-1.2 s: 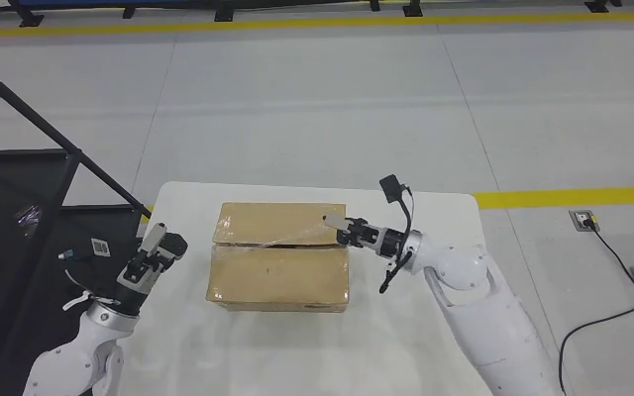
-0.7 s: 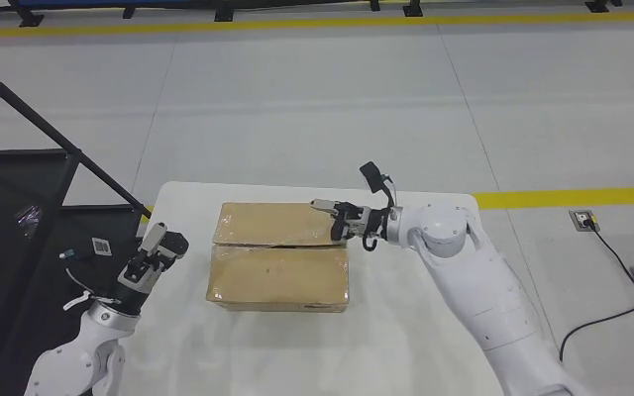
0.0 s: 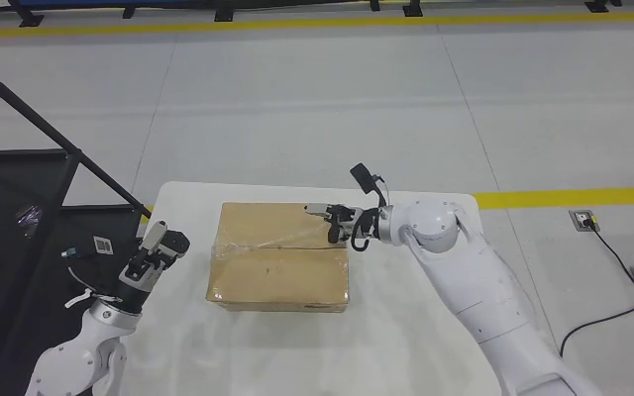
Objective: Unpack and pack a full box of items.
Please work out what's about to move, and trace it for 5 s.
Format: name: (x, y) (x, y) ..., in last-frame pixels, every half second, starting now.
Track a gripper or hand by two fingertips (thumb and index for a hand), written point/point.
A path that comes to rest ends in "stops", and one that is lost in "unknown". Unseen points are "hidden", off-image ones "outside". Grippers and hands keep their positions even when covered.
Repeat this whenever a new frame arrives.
clear packing tape strip: (266, 243) (267, 243) (267, 246) (269, 247) (270, 247) (271, 248) (271, 248) (272, 249) (272, 251) (273, 252) (280, 254)
robot's left gripper: (180, 236)/(160, 224) (184, 236)/(165, 224) (205, 238)/(186, 225) (229, 240)/(221, 224) (234, 239)/(230, 220) stops
robot's right gripper: (306, 206)/(332, 233) (304, 216)/(318, 229) (304, 232)/(304, 232) (312, 236)/(312, 236) (313, 235)/(313, 235) (309, 224)/(335, 241) (307, 204)/(330, 220) (263, 207)/(291, 224) (262, 229)/(287, 242) (271, 237)/(292, 246) (295, 236)/(318, 249)

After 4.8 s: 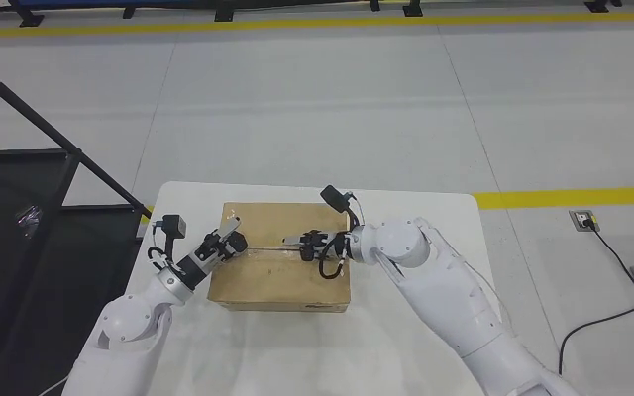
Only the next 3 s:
clear packing tape strip: (273, 253) (287, 254) stops
robot's left gripper: (241, 238)/(236, 218) (237, 240)/(232, 221) (237, 241)/(232, 222) (236, 241)/(231, 222) (209, 237)/(194, 218) (190, 244)/(169, 225) (184, 248)/(161, 230)
robot's right gripper: (283, 238)/(308, 250) (305, 234)/(328, 250) (310, 231)/(336, 250) (327, 230)/(352, 253) (310, 230)/(332, 247) (269, 235)/(300, 253) (239, 240)/(273, 254)

